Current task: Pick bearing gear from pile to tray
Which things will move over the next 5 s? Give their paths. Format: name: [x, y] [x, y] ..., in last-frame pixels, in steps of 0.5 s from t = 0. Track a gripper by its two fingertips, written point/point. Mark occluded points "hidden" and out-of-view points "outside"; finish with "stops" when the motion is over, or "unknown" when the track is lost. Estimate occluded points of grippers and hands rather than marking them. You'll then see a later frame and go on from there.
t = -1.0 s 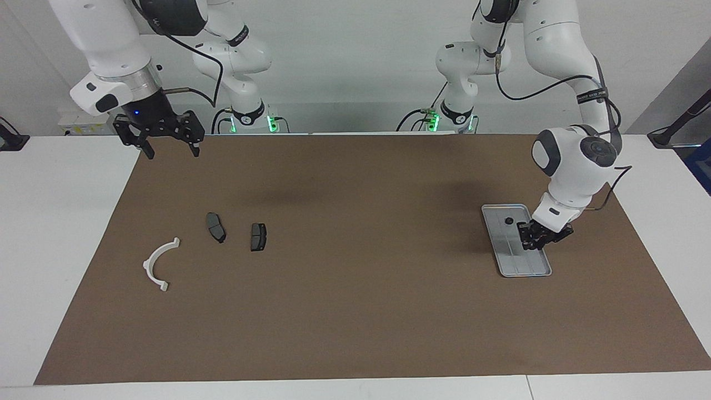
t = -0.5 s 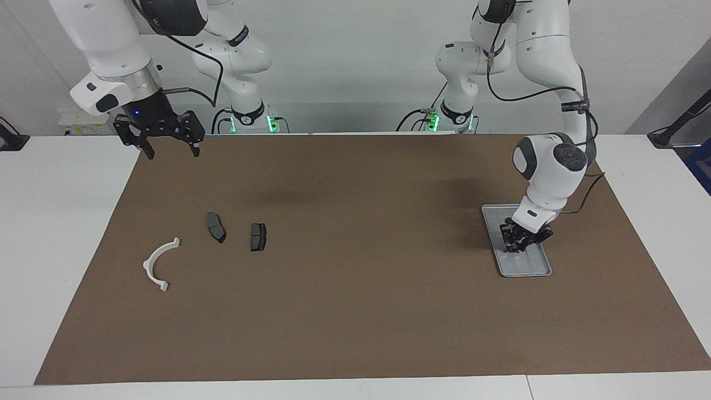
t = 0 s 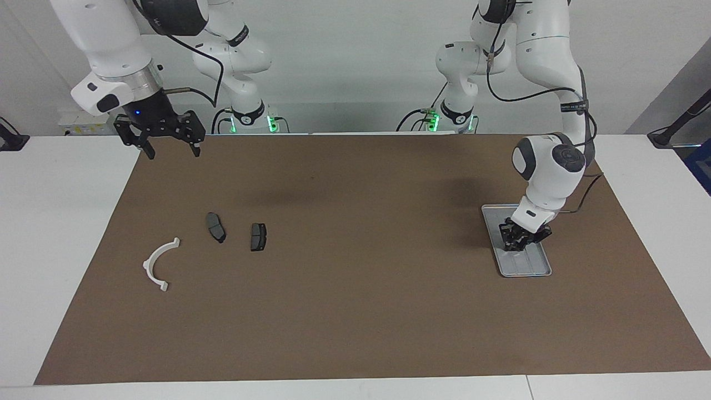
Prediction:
robot's left gripper: [510, 249]/[520, 249] [509, 249]/[520, 249] [505, 248]/[525, 248] [508, 246]/[539, 245] [528, 229]/[560, 225] [538, 176]/[572, 172] [534, 139]/[569, 136] [533, 133]/[569, 131] [527, 138]/[563, 136] stops

